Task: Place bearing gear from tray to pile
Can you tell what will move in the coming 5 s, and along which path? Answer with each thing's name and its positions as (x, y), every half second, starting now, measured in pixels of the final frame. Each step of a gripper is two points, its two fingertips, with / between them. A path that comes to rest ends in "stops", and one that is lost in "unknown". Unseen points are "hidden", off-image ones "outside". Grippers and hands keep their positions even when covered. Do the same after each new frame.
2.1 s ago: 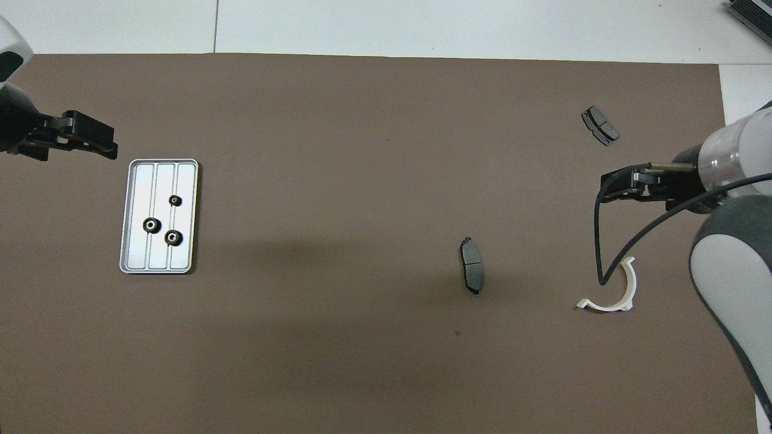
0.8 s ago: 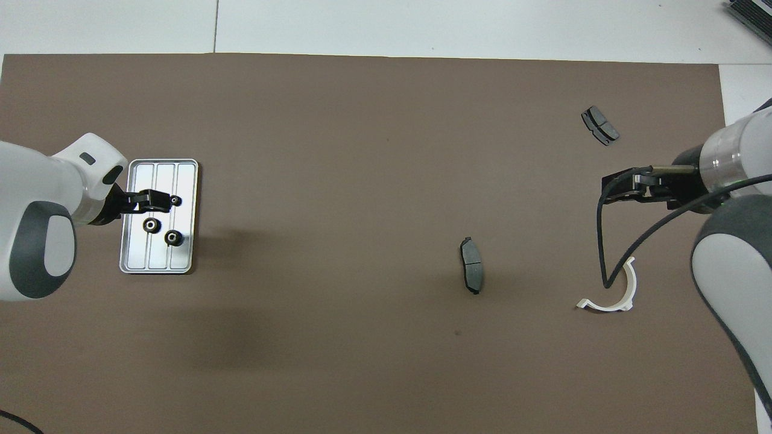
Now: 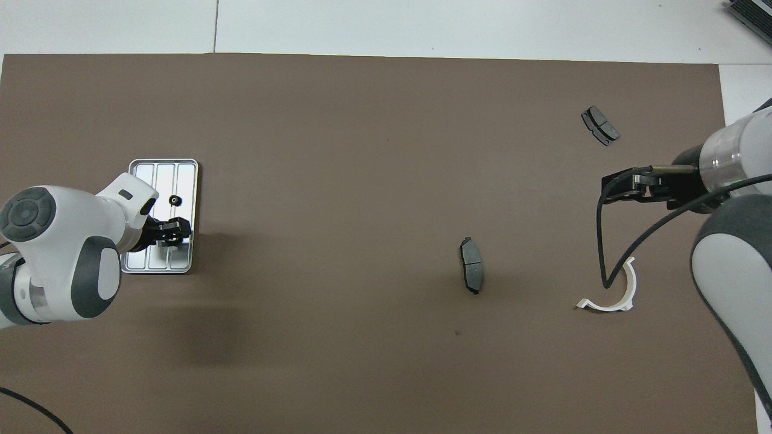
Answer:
black bearing gear: (174, 237) (174, 237) (172, 228) (232, 198) (339, 217) hidden (357, 234) stops
robot's left gripper: (183, 230)/(153, 238) (181, 234)/(159, 240) (175, 226)/(159, 230) (235, 198)/(219, 202) (340, 220)/(324, 224) (361, 228)/(346, 231) (358, 207)/(317, 218) (233, 158)/(192, 172) (192, 174)/(157, 182) (188, 194)/(164, 200) (184, 199)/(168, 202)

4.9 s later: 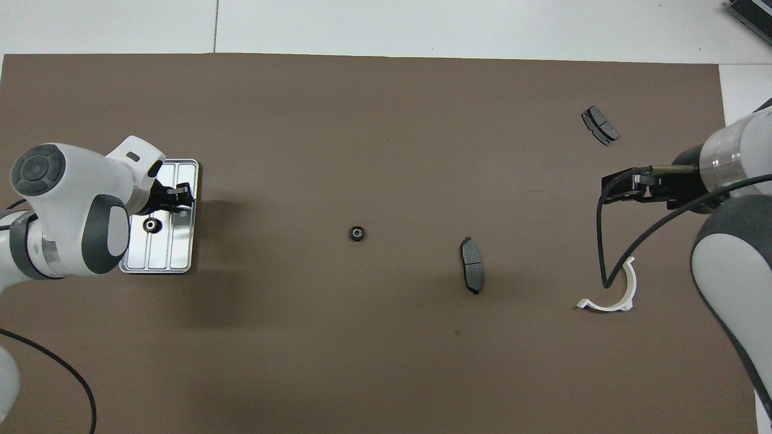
small black bearing gear: (175, 200) (175, 200) (171, 178) (176, 165) (218, 163) (226, 161) (221, 158) (215, 156) stops
robot's left gripper: (186, 199)/(167, 203) (181, 198)/(170, 201) (172, 178)/(161, 181) (174, 167)/(162, 170) (223, 169)/(211, 172) (226, 168)/(214, 172) (219, 164)/(207, 168) (212, 163)/(201, 167) stops
robot's right gripper: (668, 201)/(606, 196) (668, 201)/(606, 196) (668, 201)/(606, 196) (668, 201)/(606, 196) (668, 201)/(606, 196) (668, 201)/(606, 196) (668, 201)/(606, 196) (657, 200)/(596, 195) (492, 232)/(440, 229) (422, 240)/(377, 238) (389, 234)/(348, 234)

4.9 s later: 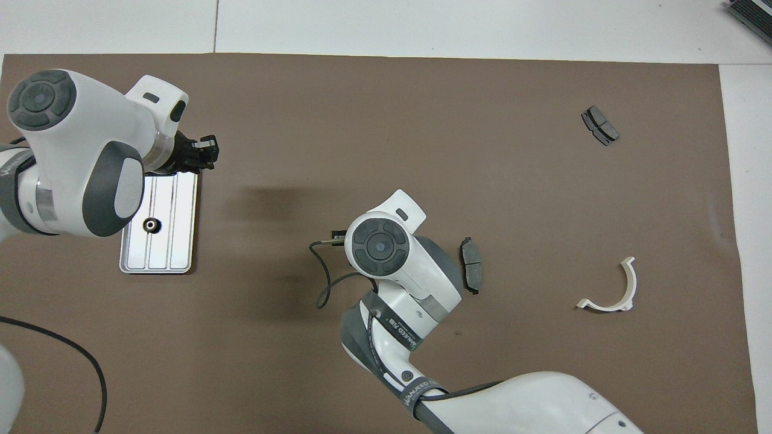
small black bearing gear: (210, 156) (210, 156) (211, 156) (222, 158) (293, 185) hidden hidden (357, 235) stops
robot's left gripper: (208, 162)/(196, 166) (208, 162)/(196, 166) (209, 162)/(198, 166) (215, 163)/(204, 167) (281, 185)/(269, 188) (361, 229)/(350, 231) (368, 218)/(328, 227) (221, 168)/(174, 182) (160, 189)/(115, 196) (168, 217)/(127, 224) (165, 222)/(141, 226)
robot's right gripper: (391, 235)/(350, 235) (380, 224)/(344, 224) (372, 228)/(346, 228) (365, 222)/(349, 222) (450, 174)/(433, 171) (548, 182)/(533, 180) (597, 197)/(582, 195) (615, 199)/(579, 197) (516, 202)/(471, 198) (416, 219)/(373, 213) (389, 224)/(349, 219)

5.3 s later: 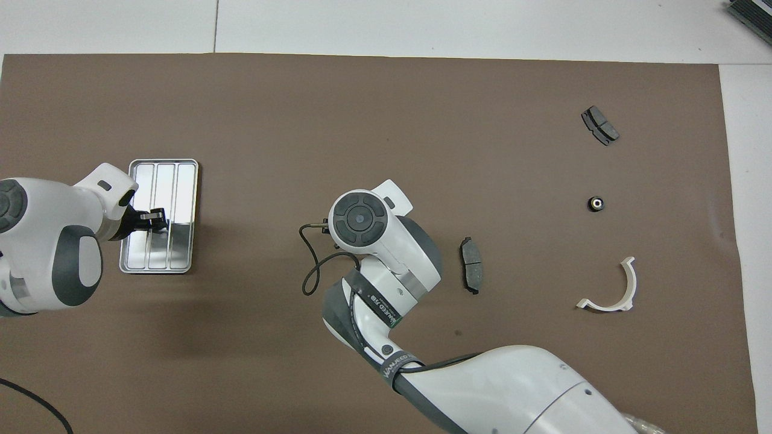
black bearing gear: (154, 224) (172, 188) (255, 175) (326, 184) hidden (359, 234) (359, 234) (359, 234) hidden hidden hidden
robot's left gripper: (160, 220)/(144, 223) (149, 180)/(132, 184) (261, 174)/(246, 181) (346, 207)/(331, 213) (371, 227)/(345, 236) (306, 168)/(264, 188) (160, 147)/(105, 162) (104, 156)/(37, 166) (111, 164)/(45, 170) (113, 170)/(48, 176) (103, 170)/(36, 178)
robot's right gripper: (379, 233)/(345, 230) (365, 236)/(354, 235) (393, 219)/(382, 217) (493, 222)/(482, 221) (551, 235)/(540, 235) (551, 240)/(527, 241) (513, 218)/(468, 218) (427, 205)/(382, 204) (385, 218)/(344, 217) (378, 229)/(344, 229) (373, 226)/(358, 226)

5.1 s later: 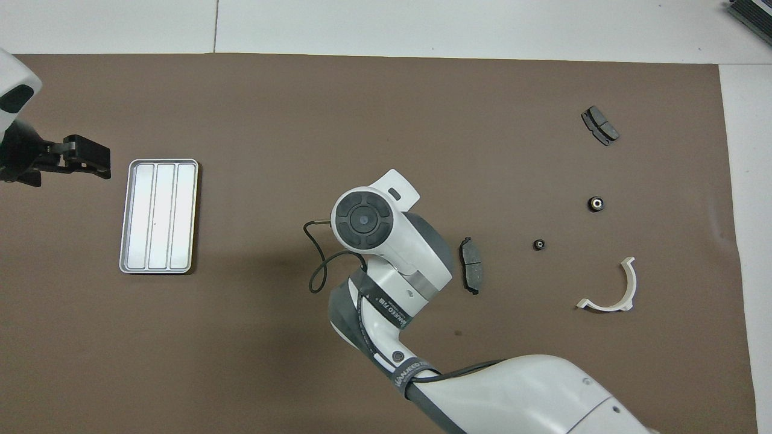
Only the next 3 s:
robot's right gripper: (377, 220)/(362, 220) (462, 179)/(445, 177) (530, 160)/(513, 158) (558, 153)/(543, 151) (571, 142)/(535, 138) (623, 141)/(571, 139) (687, 164)/(623, 161)

